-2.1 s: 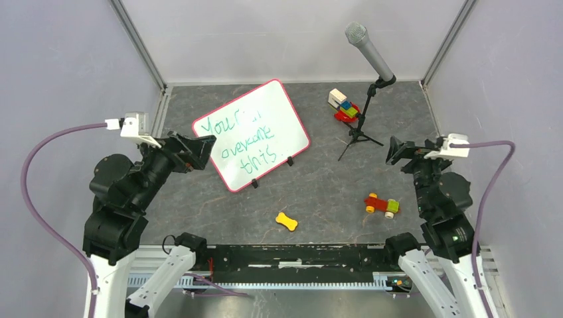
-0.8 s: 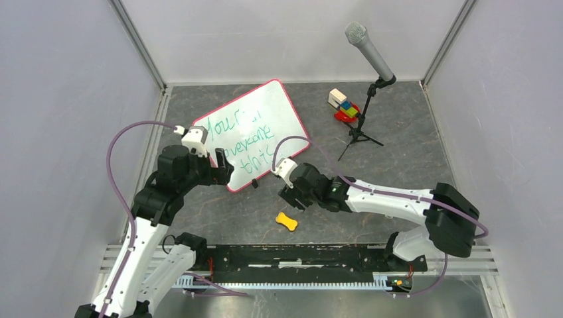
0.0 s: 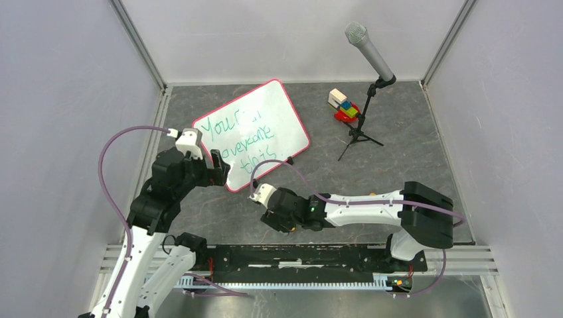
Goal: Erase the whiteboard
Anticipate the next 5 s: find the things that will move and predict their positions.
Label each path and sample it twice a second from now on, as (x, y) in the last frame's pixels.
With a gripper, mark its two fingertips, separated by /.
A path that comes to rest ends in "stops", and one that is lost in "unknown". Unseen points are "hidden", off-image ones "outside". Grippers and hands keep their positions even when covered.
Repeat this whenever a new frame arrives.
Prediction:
yellow bone-shaped eraser: (285, 223) hidden hidden hidden (265, 149) (257, 99) (259, 96) (260, 99) (260, 103) (247, 111) (213, 128)
robot's left gripper: (203, 163)/(228, 164) (204, 162)/(229, 164) (205, 162)/(230, 164) (208, 162)/(232, 165) (193, 137)/(217, 130) (179, 121)/(191, 107) (188, 124)/(196, 115) (192, 122)/(197, 116) stops
robot's right gripper: (277, 225)/(287, 208) (279, 225)/(287, 213) (282, 223)/(285, 217) (269, 212)/(273, 206) (261, 144)/(266, 141) (252, 98)/(257, 95) (255, 95)/(260, 91) (258, 99)/(263, 96) (260, 103)/(265, 100) (248, 109)/(253, 105) (213, 131)/(217, 126)

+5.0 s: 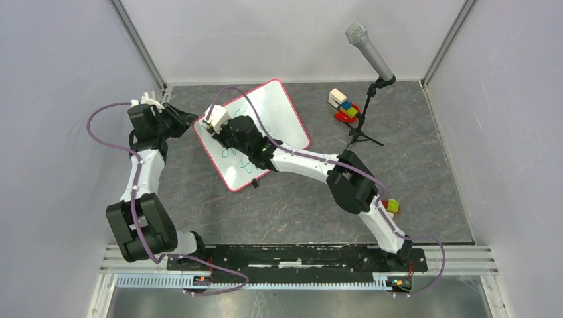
yellow bone-shaped eraser: (210, 129) (254, 113) (256, 112) (222, 129) (245, 109) (258, 100) (235, 118) (234, 123) (245, 110) (238, 115) (230, 121)
robot's left gripper: (194, 118)/(196, 116) (194, 118)/(196, 116) (195, 118)/(197, 116) (197, 118)/(199, 115) (197, 117)/(199, 114) (202, 118)/(204, 116) (209, 121)/(211, 119) (205, 110)/(211, 99) (223, 104)/(227, 96) (229, 104)/(231, 99) (233, 104)/(235, 101)
robot's right gripper: (215, 130)/(219, 125) (255, 111)/(259, 108) (255, 112)/(260, 109) (220, 128)/(224, 123) (247, 107)/(251, 103) (267, 99)/(272, 96) (225, 125)/(228, 119) (249, 119)/(253, 114) (243, 108)/(247, 103) (236, 118)/(240, 113) (229, 122)/(233, 117)

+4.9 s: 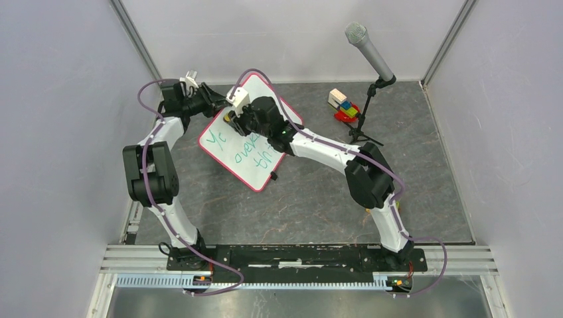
yellow bone-shaped eraser: (230, 120) (226, 126) (222, 129) (213, 134) (222, 126) (209, 135) (213, 127) (218, 132) (225, 142) (222, 149) (234, 141)
robot's right gripper: (230, 122)/(233, 117) (224, 128)/(228, 123) (221, 131)/(225, 126) (211, 138)/(214, 132) (228, 124)/(232, 119) (203, 138)/(206, 132) (217, 124)/(220, 119) (216, 131)/(218, 125) (230, 139)/(233, 133) (219, 152)/(221, 145) (237, 140)/(240, 135)

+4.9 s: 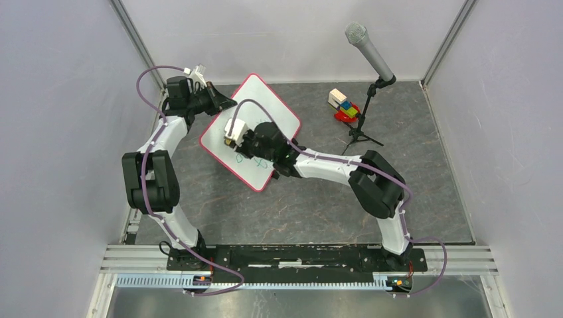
yellow bone-shaped eraser: (230, 143) (269, 123) (271, 121) (243, 120) (267, 126) (231, 147) (273, 144) (233, 163) (260, 155) (247, 165) (269, 158)
robot's right gripper: (233, 143)/(236, 137) (269, 124)/(274, 121) (269, 124)/(273, 121) (241, 121)/(246, 118) (271, 124)/(275, 123) (229, 148)/(233, 145) (275, 143)/(280, 141) (230, 163)/(235, 160) (265, 152)/(270, 150) (243, 165)/(247, 163) (268, 157)/(273, 156)

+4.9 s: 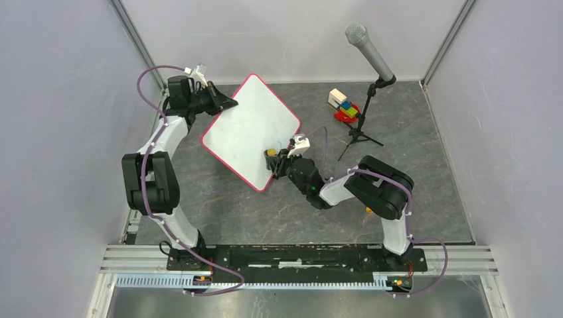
yellow bone-shaped eraser: (271, 156) (252, 168) (272, 152) (262, 156) (259, 158) (259, 157) (259, 157) (259, 157) (264, 153) (268, 153) (258, 164)
robot's right gripper: (267, 157)/(272, 156) (250, 167)/(255, 164) (269, 151)/(274, 150) (251, 156)/(268, 149) (260, 155)/(269, 149) (252, 159)/(259, 155) (253, 157)/(263, 150) (255, 159)/(263, 154) (264, 154)/(269, 152) (272, 149)/(277, 148) (254, 165)/(259, 163)

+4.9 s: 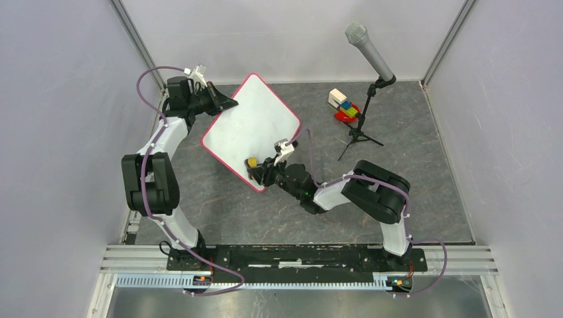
yellow bone-shaped eraser: (252, 167) (280, 151) (280, 131) (272, 130) (279, 135) (279, 141) (285, 145) (281, 138) (276, 132) stops
robot's right gripper: (250, 167)/(255, 165) (272, 154)/(277, 153) (272, 130)/(277, 129) (270, 128)/(275, 127) (282, 137)/(287, 137) (278, 141)/(283, 141) (277, 148)/(281, 148) (278, 147)/(282, 146) (267, 136)/(283, 131) (272, 136)/(282, 133) (274, 135)/(280, 133)

